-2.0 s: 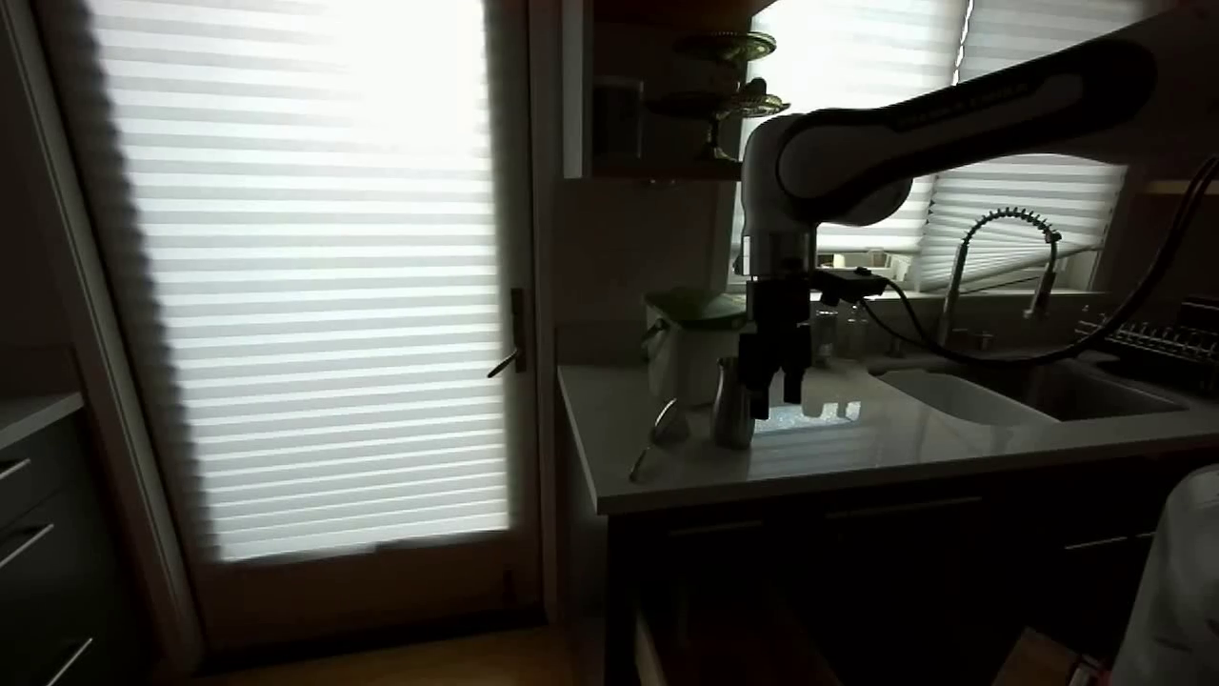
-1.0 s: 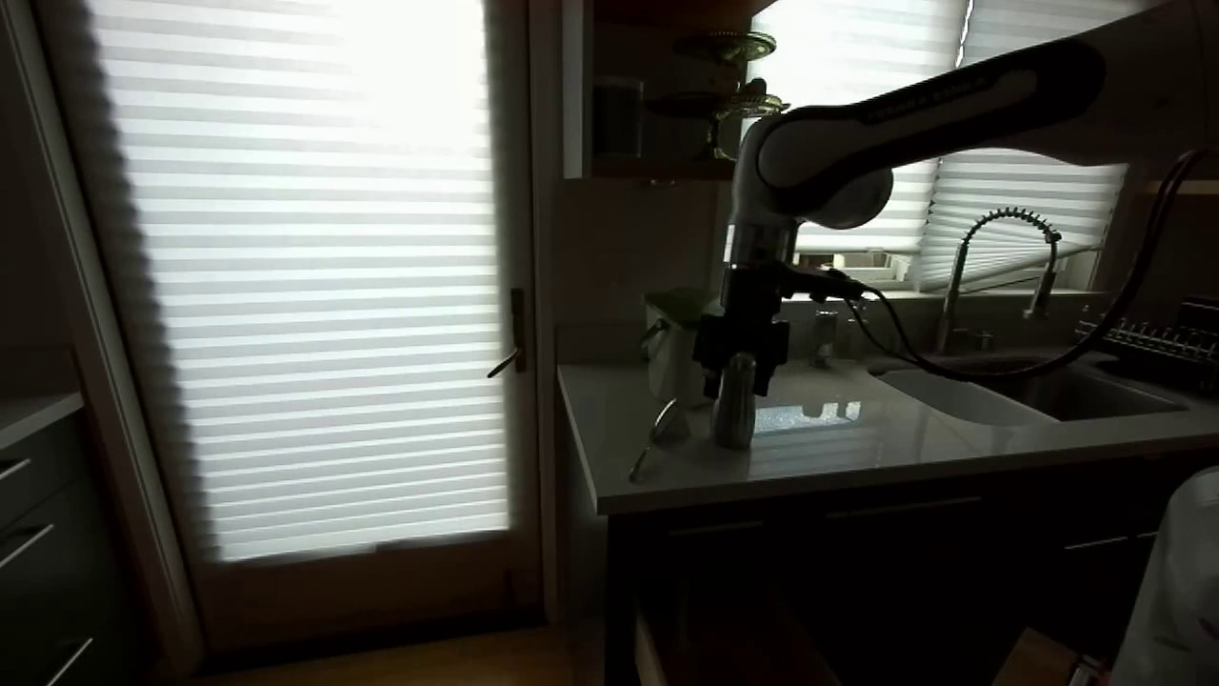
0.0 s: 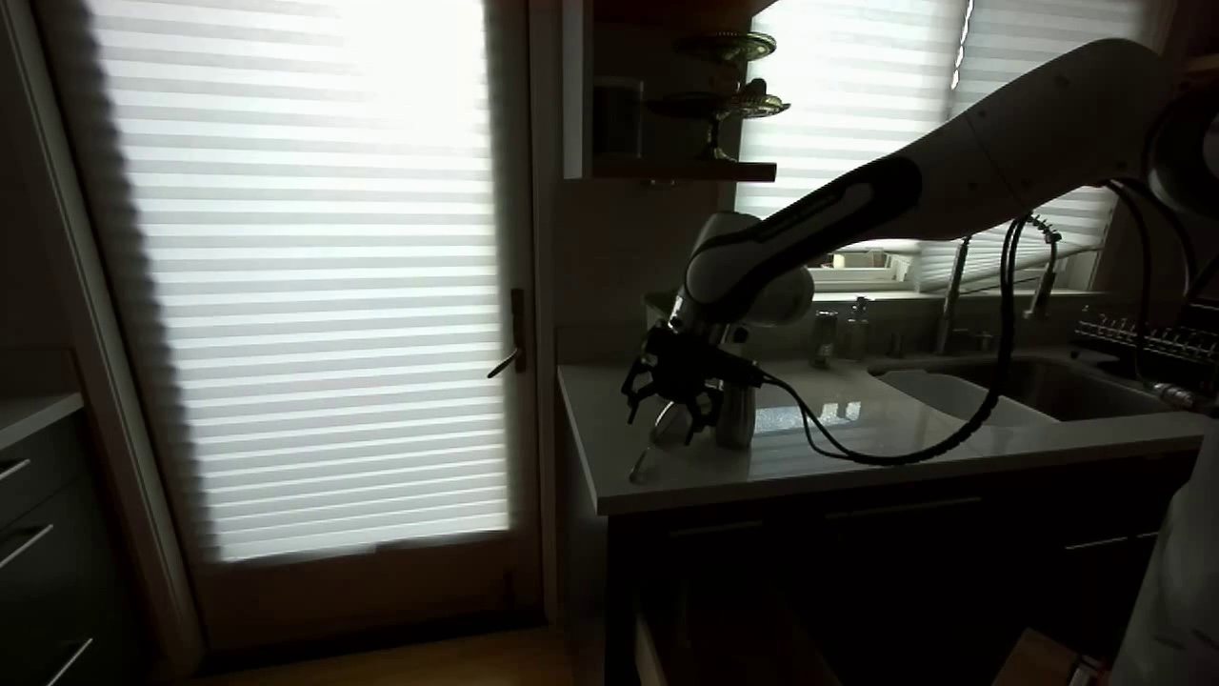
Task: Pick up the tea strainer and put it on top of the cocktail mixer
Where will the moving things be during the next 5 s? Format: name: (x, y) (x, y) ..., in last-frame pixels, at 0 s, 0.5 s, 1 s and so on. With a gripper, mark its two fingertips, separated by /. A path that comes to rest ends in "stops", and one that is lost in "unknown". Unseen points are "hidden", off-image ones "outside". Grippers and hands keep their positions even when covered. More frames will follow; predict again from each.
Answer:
metal tea strainer: (661, 431) (661, 431) (661, 431) (661, 431) (659, 431) (652, 427) (649, 409) (645, 390) (648, 341) (680, 301) (701, 297)
gripper: (686, 442)/(634, 423) (683, 438)/(632, 419) (676, 443)/(630, 421) (668, 452)/(628, 429) (657, 452)/(629, 436) (647, 454)/(633, 446) (641, 451)/(638, 449) (637, 422)/(635, 420) (617, 360)/(615, 358) (657, 310)/(655, 307) (673, 306)/(671, 302)

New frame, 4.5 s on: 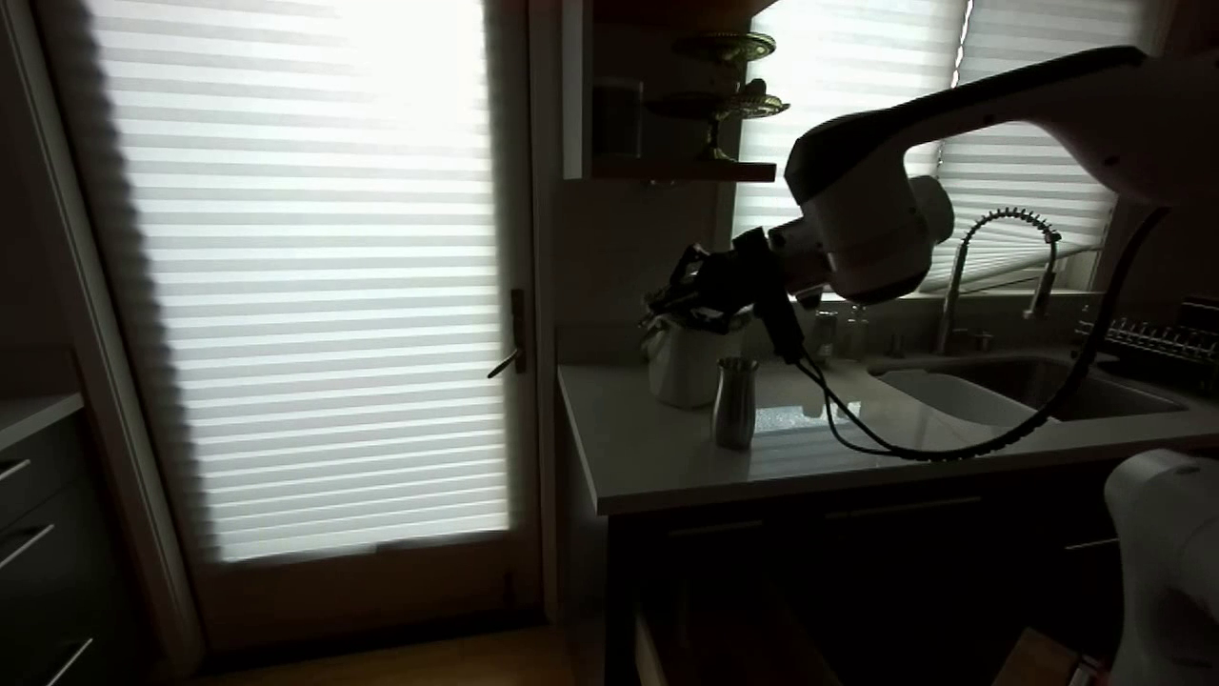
metal tea strainer: (678, 301) (700, 297) (716, 296) (737, 297) (738, 316) (728, 335) (728, 335) (727, 335) (723, 335) (722, 339) (724, 346)
gripper: (652, 312)/(651, 309) (673, 306)/(672, 302) (683, 302)/(681, 298) (714, 300)/(713, 296) (728, 312)/(727, 309) (709, 341)/(709, 338) (710, 340)/(709, 336) (712, 339)/(712, 336) (706, 332)/(706, 328) (702, 346)/(702, 343) (705, 351)/(705, 348)

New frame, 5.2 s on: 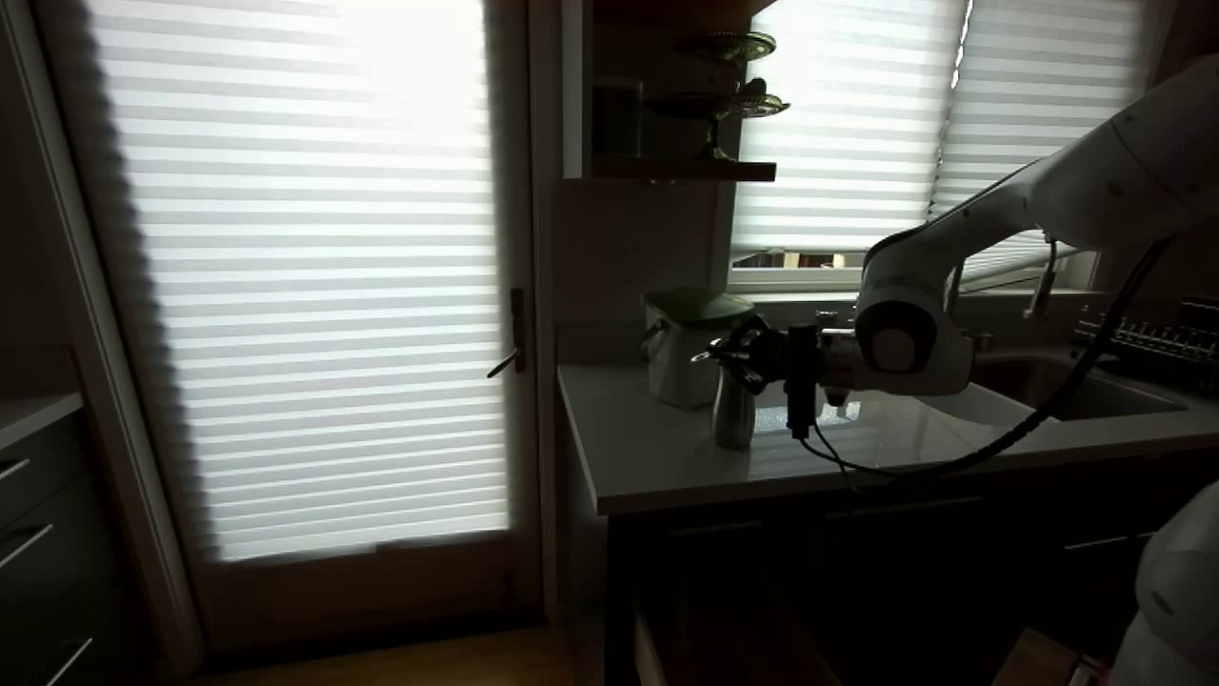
gripper: (707, 356)/(707, 353) (706, 364)/(705, 361) (708, 380)/(707, 349) (717, 385)/(716, 335) (718, 386)/(718, 335) (717, 395)/(717, 345) (718, 402)/(716, 352) (718, 406)/(716, 356) (738, 412)/(728, 363) (760, 387)/(740, 339) (792, 413)/(754, 373)

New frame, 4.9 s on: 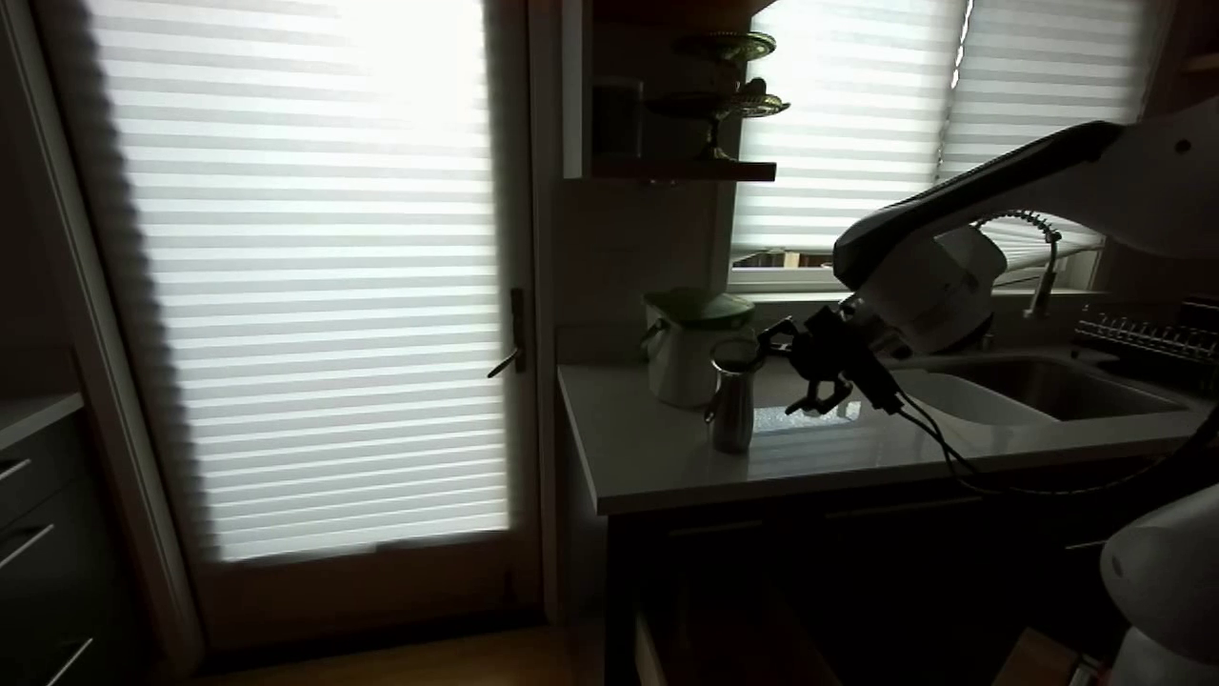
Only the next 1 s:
gripper: (784, 411)/(749, 370) (873, 380)/(820, 351) (916, 349)/(865, 315)

